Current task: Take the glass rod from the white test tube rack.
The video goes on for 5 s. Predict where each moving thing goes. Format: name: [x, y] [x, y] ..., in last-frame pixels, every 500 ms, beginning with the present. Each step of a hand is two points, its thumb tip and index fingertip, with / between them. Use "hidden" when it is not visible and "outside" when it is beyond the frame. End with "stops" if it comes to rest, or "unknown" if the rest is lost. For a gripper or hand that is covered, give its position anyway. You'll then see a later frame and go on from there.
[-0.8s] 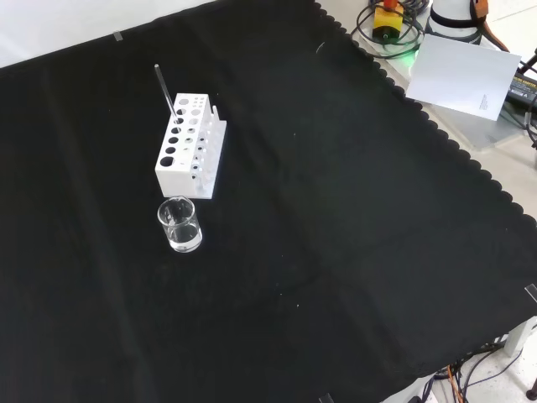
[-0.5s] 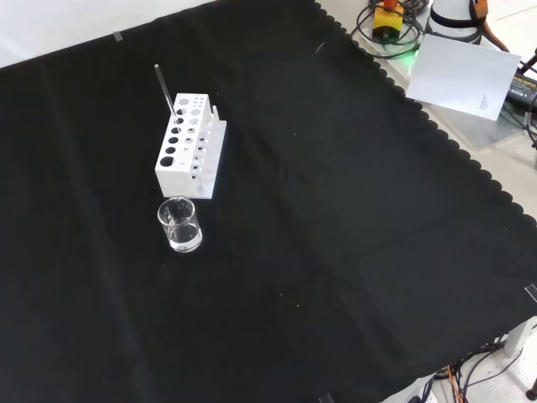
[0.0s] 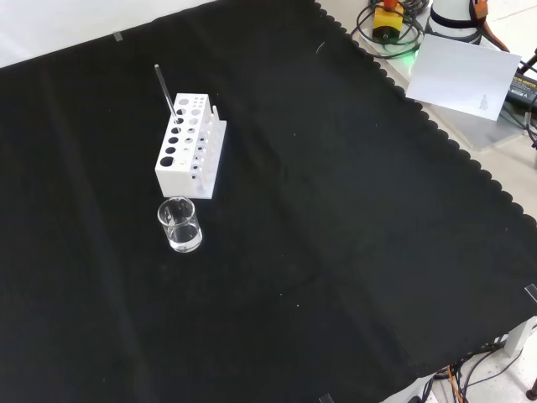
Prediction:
white five-fingered robot hand: outside outside outside outside outside [166, 15]/[113, 2] [159, 26]/[106, 12] [152, 36]/[98, 22] [149, 46]/[100, 32] [154, 55]/[114, 43] [159, 63]/[128, 54]

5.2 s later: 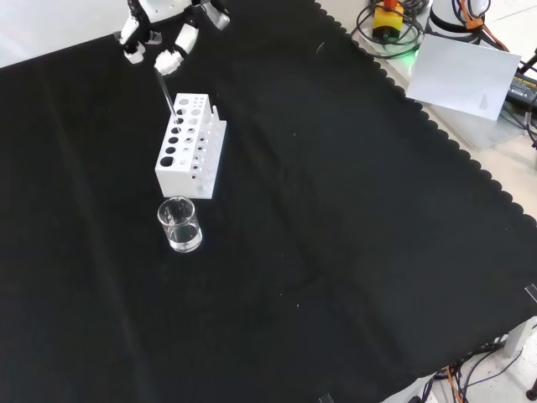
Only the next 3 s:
glass rod: [172, 105] [172, 105] [171, 105] [160, 82] [139, 41] [155, 21] [173, 23]
white five-fingered robot hand: [163, 68]/[137, 60] [167, 76]/[149, 67] [164, 79]/[151, 75] [161, 55]/[147, 50] [158, 19]/[143, 11] outside outside

